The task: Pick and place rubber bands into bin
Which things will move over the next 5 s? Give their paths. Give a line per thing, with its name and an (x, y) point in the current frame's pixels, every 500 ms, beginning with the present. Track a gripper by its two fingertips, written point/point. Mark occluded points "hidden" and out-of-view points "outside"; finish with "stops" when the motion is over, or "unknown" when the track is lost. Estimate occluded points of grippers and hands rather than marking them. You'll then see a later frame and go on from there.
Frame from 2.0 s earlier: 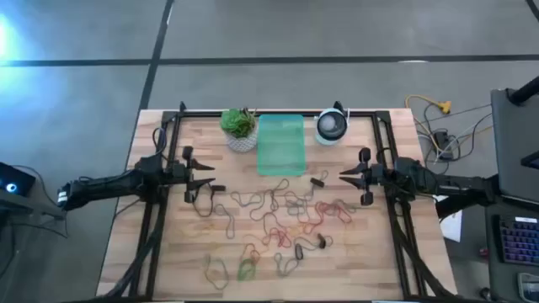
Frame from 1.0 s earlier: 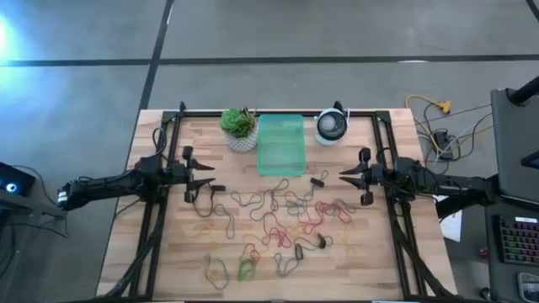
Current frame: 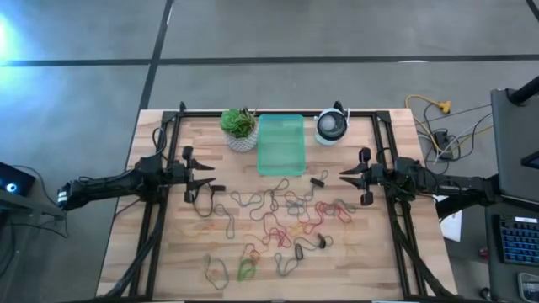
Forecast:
robot's left gripper: (217, 171)/(217, 179) (217, 171)/(217, 179) (217, 171)/(217, 179) (217, 171)/(217, 179) (217, 171)/(217, 179) (213, 164)/(214, 173) (202, 156)/(201, 164) (211, 163)/(210, 171) (220, 167)/(219, 174) (224, 168)/(223, 176) (227, 171)/(226, 178)
robot's right gripper: (339, 177)/(339, 175) (339, 177)/(339, 175) (340, 176)/(339, 174) (340, 176)/(339, 174) (340, 176)/(340, 174) (336, 180)/(336, 178) (335, 181)/(335, 178) (337, 180)/(336, 178) (337, 170)/(336, 167) (314, 172)/(314, 169) (316, 179)/(317, 176)

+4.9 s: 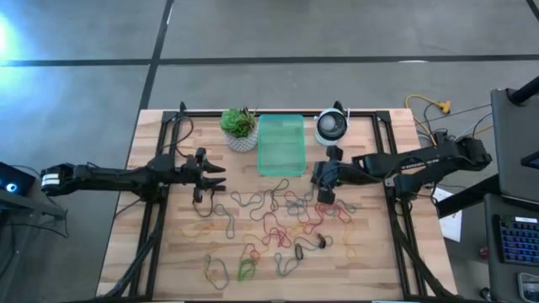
small black rubber band: (318, 183) (318, 183) (318, 183) (318, 183) (318, 183) (318, 183) (317, 182) (317, 182) (316, 181) (312, 178) (301, 167)
robot's right gripper: (313, 176)/(314, 174) (319, 185)/(320, 179) (319, 185)/(320, 178) (318, 186)/(321, 177) (317, 187)/(319, 178) (316, 185)/(318, 178) (316, 185)/(318, 179) (316, 183)/(317, 181) (317, 182)/(317, 182) (312, 181)/(312, 181) (300, 165)/(300, 165)

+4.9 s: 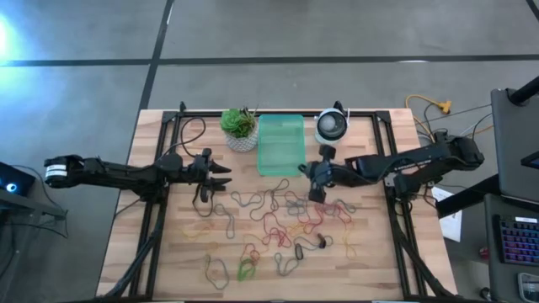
small black rubber band: (304, 170) (291, 155) (290, 162) stops
small black rubber band: (218, 188) (218, 188) (218, 188) (218, 188) (218, 188) hidden hidden (252, 178) (265, 170) (279, 161) (280, 159)
robot's left gripper: (232, 171)/(232, 178) (232, 170)/(232, 177) (232, 175)/(232, 182) (230, 183)/(231, 190) (219, 183)/(220, 190) (218, 184)/(219, 190) (222, 184)/(222, 187) (236, 182)/(236, 182) (271, 161)/(271, 161) (281, 155)/(281, 155) (284, 152)/(284, 152)
robot's right gripper: (304, 170)/(304, 170) (290, 157)/(290, 157) (285, 164)/(286, 157) (305, 187)/(304, 181) (309, 207)/(308, 200) (308, 212)/(307, 206) stops

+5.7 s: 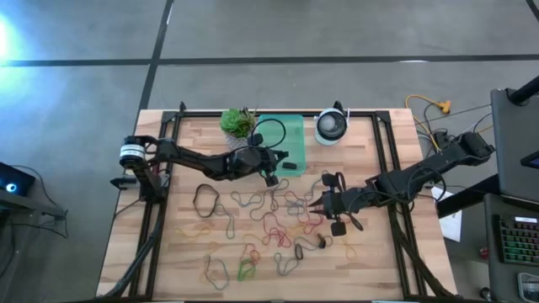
small black rubber band: (282, 156) (275, 164) stops
small black rubber band: (322, 242) (322, 242) (322, 242) (322, 242) (322, 242) (322, 241) (323, 239) (322, 240) (323, 239) (318, 230) (313, 221)
robot's left gripper: (281, 151)/(283, 155) (273, 157)/(274, 162) (237, 180)/(237, 185) (230, 192)/(230, 196) stops
robot's right gripper: (310, 211)/(309, 208) (310, 211)/(309, 208) (311, 212)/(311, 208) (324, 230)/(324, 227) (321, 241)/(321, 237) (324, 240)/(324, 234) (324, 240)/(324, 231) (320, 239)/(320, 232) (319, 242)/(319, 235) (323, 235)/(323, 235) (316, 233)/(316, 233)

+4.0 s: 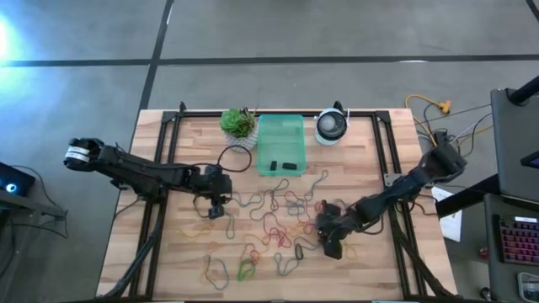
small black rubber band: (323, 239) (318, 230) (313, 220) (302, 189) (289, 155) (284, 154) stops
large black rubber band: (205, 200) (205, 200) (205, 200) (205, 200) (205, 200) (205, 200) (205, 200) (205, 200) (206, 200) (209, 200) (241, 191)
robot's left gripper: (231, 193)/(232, 198) (232, 193)/(232, 198) (232, 193)/(232, 198) (234, 193)/(235, 198) (241, 192)/(241, 196) (241, 192)/(241, 197) (237, 193)/(237, 197) (218, 190)/(218, 195) (216, 187)/(215, 192) (216, 190)/(216, 191) (238, 182)/(238, 182)
robot's right gripper: (319, 242)/(319, 236) (322, 235)/(322, 235) (315, 232)/(315, 232) (298, 183)/(298, 183) (285, 150)/(285, 150) (279, 155)/(280, 151) (288, 176)/(288, 169) (296, 211)/(295, 205) (294, 221)/(292, 216) (295, 223)/(294, 219) (305, 243)/(304, 239)

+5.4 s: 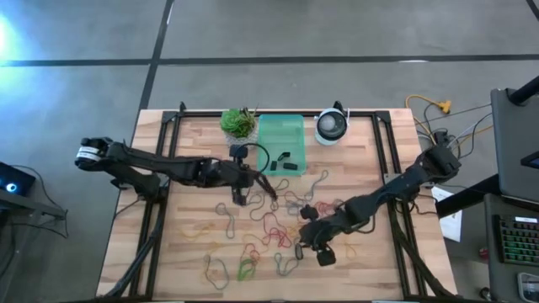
small black rubber band: (299, 252) (299, 252) (299, 252) (299, 251) (300, 251) (300, 250) (296, 241) (292, 209) (288, 182) (286, 170) (285, 160)
large black rubber band: (265, 185) (276, 155) stops
robot's left gripper: (260, 171)/(260, 171) (272, 146)/(272, 146) (279, 145)/(280, 147) (275, 141)/(277, 148) (267, 144)/(268, 152) (257, 154)/(258, 162) (238, 172)/(238, 180) (231, 187)/(231, 195) (238, 196)/(238, 204) (240, 197)/(240, 205) (243, 197)/(242, 205)
robot's right gripper: (302, 247)/(300, 243) (298, 248)/(297, 244) (298, 248)/(297, 242) (298, 247)/(297, 242) (299, 247)/(298, 242) (298, 244)/(298, 244) (294, 238)/(294, 238) (291, 217)/(291, 217) (291, 159)/(291, 159) (289, 153)/(290, 152) (285, 154)/(288, 147)

